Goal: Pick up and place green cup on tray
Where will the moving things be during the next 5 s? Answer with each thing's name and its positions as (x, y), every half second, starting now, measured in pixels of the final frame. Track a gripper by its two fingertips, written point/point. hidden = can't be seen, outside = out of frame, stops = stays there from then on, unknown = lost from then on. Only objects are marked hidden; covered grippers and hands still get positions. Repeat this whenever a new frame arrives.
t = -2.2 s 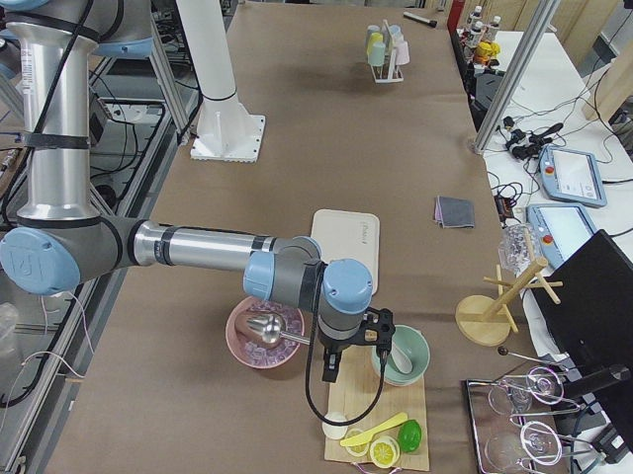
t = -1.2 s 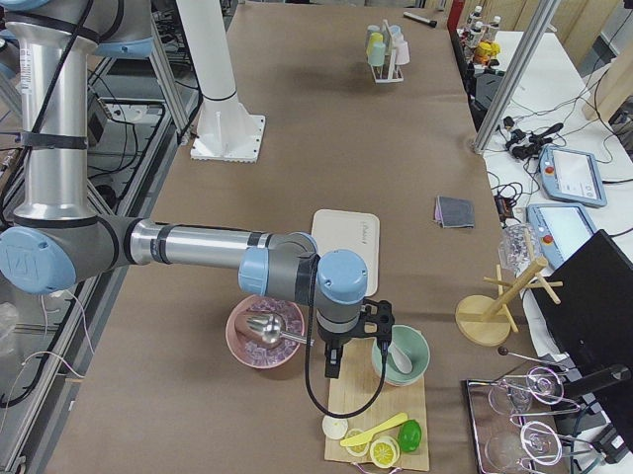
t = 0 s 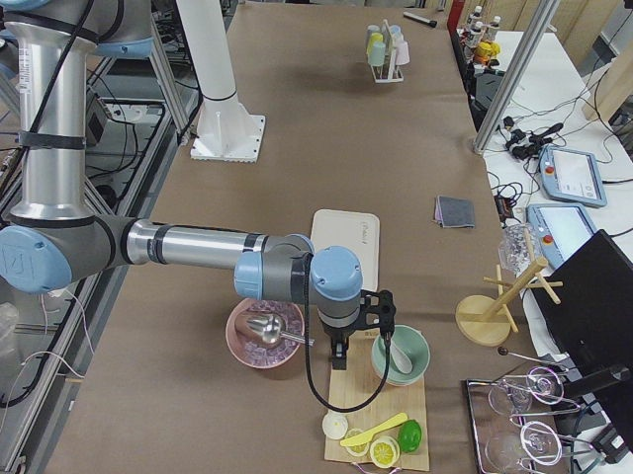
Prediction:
robot's left gripper: outside outside outside outside/(365, 4) (379, 0)/(361, 11) (373, 15)/(355, 23) (371, 25)/(358, 26) (372, 38)/(363, 34) (372, 48)/(365, 40) (373, 53)/(366, 43) (374, 59)/(367, 49)
robot's right gripper: (347, 317)/(345, 355) (365, 286)/(362, 322) (385, 273)/(383, 307) (395, 264)/(391, 296) (388, 264)/(383, 293) (362, 277)/(361, 304) (354, 283)/(355, 300) (352, 286)/(352, 298) (350, 288)/(350, 299) (350, 290)/(350, 297) (350, 291)/(350, 292)

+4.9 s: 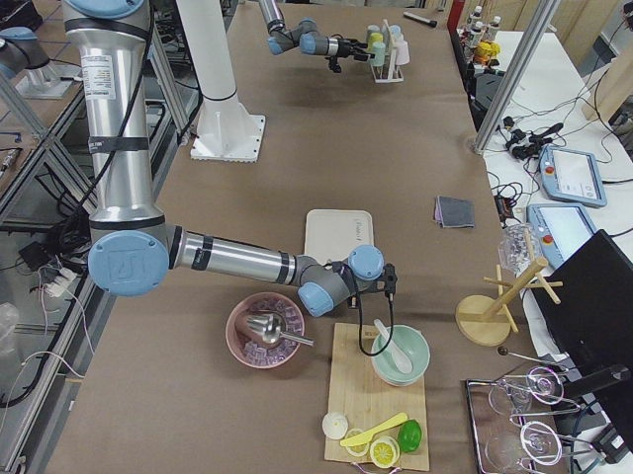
cream rectangular tray: (338, 251) (348, 232) (358, 214) (372, 171) (368, 147) (362, 132) (354, 135) (346, 137) (340, 140) stops
green cup: (377, 54) (377, 54) (377, 54) (377, 54) (377, 54) (377, 54) (378, 52) (379, 50) (380, 47) (379, 41) (378, 36)
robot's left gripper: (374, 58)/(367, 49) (375, 60)/(368, 50) (375, 61)/(369, 51) (377, 61)/(370, 51) (379, 61)/(372, 51) (380, 62)/(373, 52) (381, 61)/(376, 54) (382, 60)/(378, 53) (383, 56)/(379, 49) (382, 49)/(378, 43) (381, 42)/(377, 36)
robot's right gripper: (350, 292)/(350, 293) (357, 278)/(357, 280) (373, 251)/(373, 252) (381, 212)/(381, 213) (380, 175)/(380, 176) (366, 160)/(366, 161) (353, 165)/(353, 166) (348, 167)/(348, 168) stops

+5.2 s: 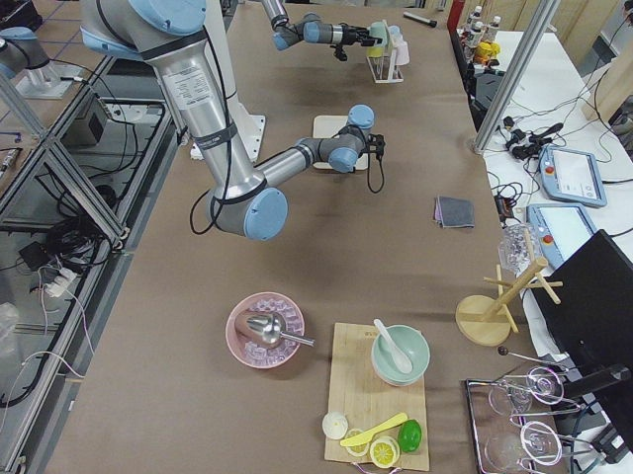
green cup: (378, 34) (380, 30) (381, 26) (373, 47) (362, 74) (354, 96) (349, 108) (345, 120) (344, 125) stops
robot's left gripper: (381, 39)/(377, 33) (383, 27)/(379, 24) (387, 32)/(382, 40) (379, 57)/(369, 70) (365, 88)/(352, 97) (362, 103)/(349, 110) (361, 118)/(347, 124) (353, 125)/(339, 129) (350, 130)/(336, 132) stops
robot's right gripper: (350, 166)/(350, 173) (368, 163)/(366, 183) (389, 176)/(388, 199) (394, 188)/(394, 212) (399, 221)/(399, 248) (400, 249)/(403, 279) (377, 261)/(380, 291) (363, 284)/(369, 316) (364, 294)/(371, 326) stops

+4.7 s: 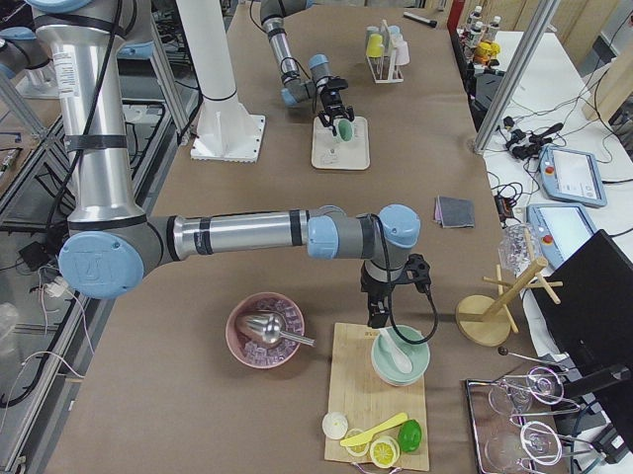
robot's left gripper: (350, 134)/(336, 137) (348, 133)/(334, 135) (347, 130)/(333, 132) (347, 130)/(332, 132) (348, 128)/(331, 130) (348, 127)/(330, 130) (349, 126)/(329, 130) (350, 121)/(330, 124) (362, 106)/(341, 110) (388, 97)/(369, 105) (404, 71)/(389, 85)

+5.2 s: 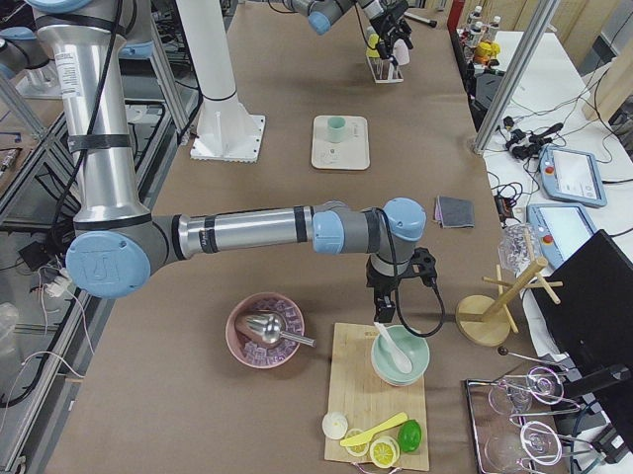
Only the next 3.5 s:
robot's left gripper: (411, 52)/(397, 67) (414, 16)/(406, 29) outside outside/(370, 2) outside/(347, 6) outside outside outside

